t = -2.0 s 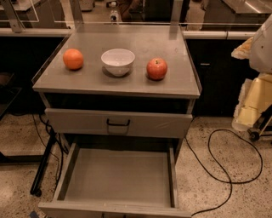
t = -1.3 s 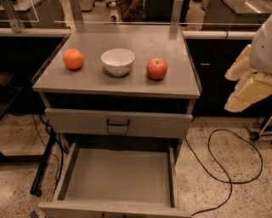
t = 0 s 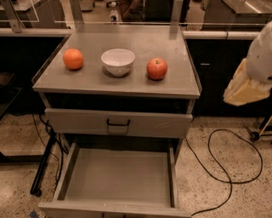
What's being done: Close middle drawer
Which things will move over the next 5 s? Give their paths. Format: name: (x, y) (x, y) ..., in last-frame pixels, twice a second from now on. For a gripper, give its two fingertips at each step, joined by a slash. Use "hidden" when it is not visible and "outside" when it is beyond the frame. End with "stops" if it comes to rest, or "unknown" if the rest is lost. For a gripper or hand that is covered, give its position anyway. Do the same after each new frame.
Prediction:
robot gripper: (226, 93)/(226, 100) (214, 130)/(215, 137) (209, 146)/(210, 153) (205, 157)/(206, 163) (198, 177)/(198, 183) (198, 184)/(198, 190) (194, 198)/(195, 204) (191, 210)/(192, 216) (187, 214)/(188, 216) (182, 215)/(184, 216) outside

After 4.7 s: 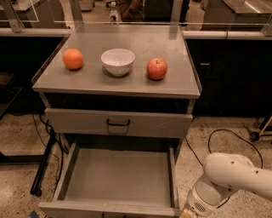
grey drawer with black handle: (117, 179) (117, 179) (117, 179) (117, 179) (117, 179) (118, 174) (118, 173) (118, 170) (119, 166) (119, 164) (119, 161)
robot gripper: (180, 216)/(182, 216) outside outside outside (169, 216)/(171, 216) (166, 209)/(169, 213) (165, 209)/(168, 214) (164, 201)/(166, 206) (162, 194)/(165, 199) (160, 189)/(163, 194) (159, 184)/(162, 189)

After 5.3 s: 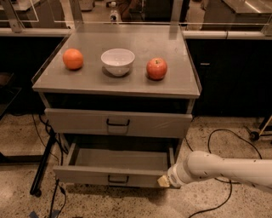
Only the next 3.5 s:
grey drawer with black handle: (119, 160) (120, 156) (120, 154) (120, 152) (120, 148) stops
robot gripper: (158, 180)/(161, 186) (158, 171)/(161, 177) (158, 168)/(160, 174) (158, 165)/(160, 171) (160, 155)/(162, 161) (161, 149)/(163, 154) (168, 154)/(170, 159) (173, 160)/(176, 166)

